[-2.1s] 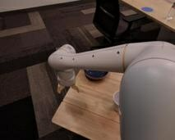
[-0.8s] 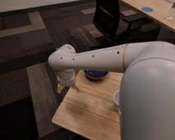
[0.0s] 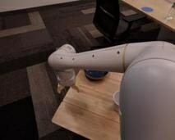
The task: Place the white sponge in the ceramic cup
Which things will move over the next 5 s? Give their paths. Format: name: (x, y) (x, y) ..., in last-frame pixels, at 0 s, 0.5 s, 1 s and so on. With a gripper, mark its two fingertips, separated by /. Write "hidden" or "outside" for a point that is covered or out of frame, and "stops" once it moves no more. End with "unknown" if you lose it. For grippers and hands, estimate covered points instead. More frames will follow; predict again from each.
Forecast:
robot's right gripper: (61, 93)/(78, 91) (61, 93)/(78, 91) (61, 93)/(78, 91) (62, 94)/(79, 92) (72, 86)/(89, 87) (82, 72)/(99, 72) (83, 71)/(100, 72) (98, 67)/(115, 71) (115, 67)/(130, 76) (117, 67)/(131, 77) (120, 69)/(136, 74)

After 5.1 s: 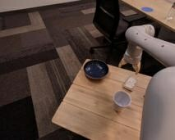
white sponge: (130, 84) (130, 84) (130, 84) (130, 84) (130, 84) (131, 84) (131, 83) (130, 80) (123, 74) (120, 72) (119, 75)
robot's right gripper: (120, 68)/(136, 73) (120, 68)/(136, 73) (122, 69)/(136, 74) (122, 74)/(136, 80) (121, 77)/(135, 83) (123, 78)/(137, 84) (124, 81)/(137, 87) (131, 77)/(133, 78) (124, 69)/(125, 69) (118, 68)/(119, 68) (115, 70)/(116, 70)

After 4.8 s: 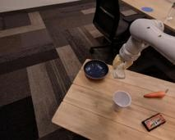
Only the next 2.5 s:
white sponge: (119, 72) (119, 80) (121, 89) (124, 97) (126, 101) (126, 102)
robot's right gripper: (118, 68)/(119, 68) (114, 74)/(115, 73) (119, 83)/(120, 83) (121, 92)/(122, 92) (124, 96)/(125, 96) (119, 97)/(130, 96)

